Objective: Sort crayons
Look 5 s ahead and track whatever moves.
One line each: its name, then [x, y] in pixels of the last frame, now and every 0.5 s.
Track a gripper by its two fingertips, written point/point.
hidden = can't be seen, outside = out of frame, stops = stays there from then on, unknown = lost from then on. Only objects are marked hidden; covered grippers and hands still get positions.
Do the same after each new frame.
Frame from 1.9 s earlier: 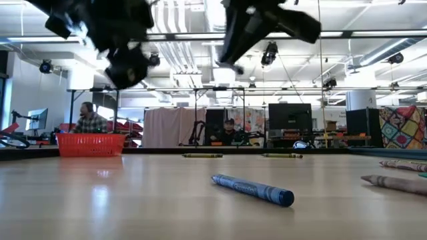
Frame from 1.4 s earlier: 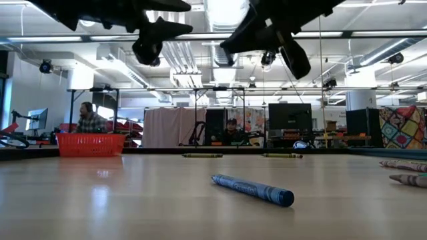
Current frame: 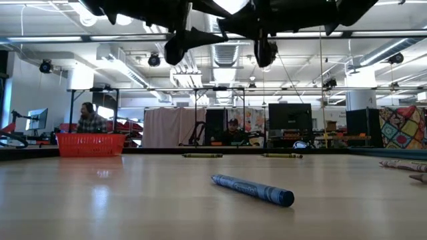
blue crayon: [222, 28] [215, 19] [115, 49] hidden hidden hidden hidden hidden hidden hidden hidden
yellow crayon: [414, 163] [414, 163] [414, 163] [414, 163] [414, 163] [414, 163] [414, 163] [414, 163] [414, 150] [412, 129] hidden
robot's left gripper: [224, 39]/[231, 19] [225, 24]/[225, 23] [99, 64]/[99, 63] outside outside outside [72, 66]/[71, 42] [85, 75]/[84, 55] [83, 85]/[85, 66] [118, 44]/[120, 24] [135, 49]/[136, 32]
robot's right gripper: [219, 33]/[219, 34] [210, 19]/[210, 19] [219, 4]/[221, 20] [236, 20]/[242, 34] [247, 25]/[255, 38] [357, 112]/[368, 115] [417, 154]/[426, 153] [419, 173]/[426, 173] outside [411, 120]/[412, 120] outside

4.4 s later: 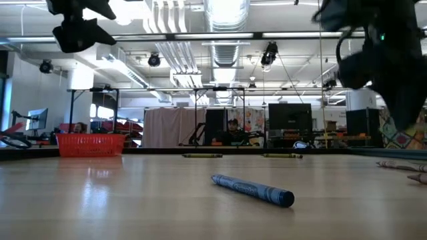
blue crayon: [253, 189] [253, 189] [253, 189] [253, 189] [253, 189] [253, 189] [257, 188] [244, 180] [132, 163] hidden hidden
robot's left gripper: [115, 42]/[116, 21] [128, 50]/[129, 31] [167, 56]/[168, 42] [172, 70]/[170, 56] [199, 81]/[186, 69] [230, 128]/[212, 120] [236, 190]/[218, 192] [217, 189]/[216, 189] [79, 137]/[79, 137] outside outside
robot's right gripper: [410, 141]/[410, 141] outside outside outside [419, 93]/outside outside outside outside [408, 104]/[419, 107] [358, 132]/[366, 136] [352, 135]/[360, 138]

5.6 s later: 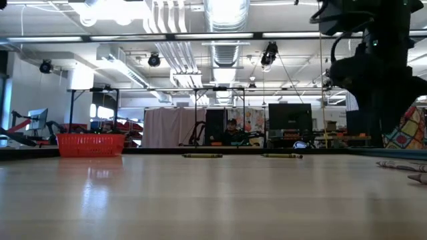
beige-wrapped crayon: [422, 163] [422, 163] [421, 163] [411, 149] [332, 120] [197, 109] [156, 114] [132, 118] hidden hidden hidden
robot's left gripper: outside outside [55, 91]/[40, 77] [129, 70]/[126, 61] [150, 69]/[149, 64] [129, 58]/[131, 55] [113, 49]/[115, 46] [101, 57]/[104, 54] [101, 63]/[104, 61] [98, 64]/[102, 62] [103, 73]/[106, 71]
robot's right gripper: [371, 142]/[387, 144] [422, 165]/outside [426, 181]/outside outside [360, 118]/[360, 118] [181, 117]/[181, 117] [133, 117]/[133, 117] [135, 113]/[135, 113] [127, 117]/[127, 117] [121, 116]/[129, 124] [191, 123]/[201, 124]

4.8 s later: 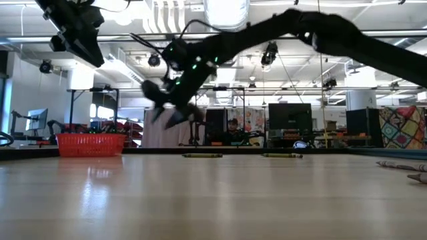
yellow-green crayon: [202, 156] [202, 156] [201, 156] [199, 156] [181, 158] [168, 159] [161, 159] stops
brown crayon: hidden hidden hidden [204, 156] [191, 157] [183, 157] stops
dusty pink crayon: hidden hidden hidden [211, 156] [207, 157] [202, 157] stops
dark crayon: hidden hidden hidden [213, 155] [211, 155] [210, 155] [234, 142] [297, 111] [359, 80] hidden hidden
robot's left gripper: [99, 66]/[103, 64] [121, 92]/[124, 88] [140, 92]/[142, 86] [142, 83]/[145, 77] [142, 90]/[145, 85] [143, 89]/[146, 84] [145, 83]/[148, 77] [148, 82]/[151, 77] [179, 99]/[182, 93] [222, 94]/[225, 90] [229, 86]/[231, 81]
robot's right gripper: [154, 125]/[166, 129] [227, 126]/[235, 126] [207, 148]/[216, 150] [221, 159]/[230, 160] [213, 153]/[220, 154] [219, 169]/[225, 168] [225, 166]/[225, 166] [253, 127]/[253, 127] [347, 80]/[347, 80] outside outside

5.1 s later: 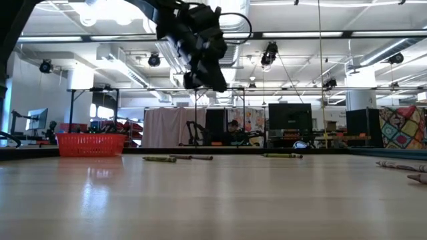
yellow-green crayon: [159, 159] [159, 159] [154, 160] [141, 162] [128, 163] [126, 163] [128, 157] [120, 141] [113, 126] hidden hidden
robot's left gripper: [222, 90]/[225, 86] [204, 112]/[206, 109] [151, 158]/[157, 156] [158, 150]/[158, 147] [132, 159]/[118, 155] [126, 178]/[123, 178] [154, 134]/[153, 134] [143, 110]/[143, 110] [112, 116]/[113, 116] [120, 115]/[124, 112] [161, 105]/[161, 102]
robot's right gripper: outside outside [404, 71]/[412, 80] [359, 88]/[366, 92] [359, 91]/[366, 95] [349, 97]/[356, 99] [347, 98]/[354, 100] [345, 97]/[353, 100] [346, 99]/[354, 102] [351, 103]/[361, 107] [344, 99]/[353, 103]

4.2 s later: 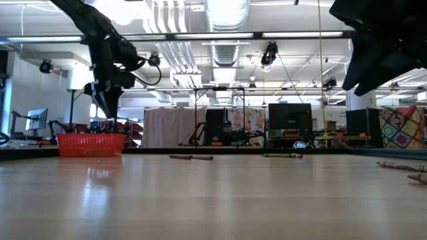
brown crayon: [181, 157] [181, 157] [181, 157] [181, 157] [181, 156] [180, 156] [181, 152] [147, 125] hidden hidden hidden
dusty pink crayon: [202, 157] [202, 157] [202, 157] [202, 157] [205, 157] [209, 157] [217, 157] [237, 156] [250, 155] [254, 155] [256, 155]
robot's left gripper: [109, 117]/[112, 117] [137, 110]/[140, 106] [166, 116]/[166, 113] [188, 133]/[187, 131] [189, 151]/[185, 151] [178, 168]/[174, 168] [184, 157]/[184, 157] [157, 125]/[157, 125] [16, 91]/[16, 91] outside outside
robot's right gripper: [348, 101]/[357, 105] [350, 103]/[359, 106] [342, 98]/[351, 102] [340, 97]/[349, 102] [344, 99]/[354, 104] [344, 99]/[353, 104] [343, 99]/[353, 105] [326, 97]/[337, 102] [324, 120]/[331, 121] [315, 128]/[321, 130] [352, 136]/[362, 137]

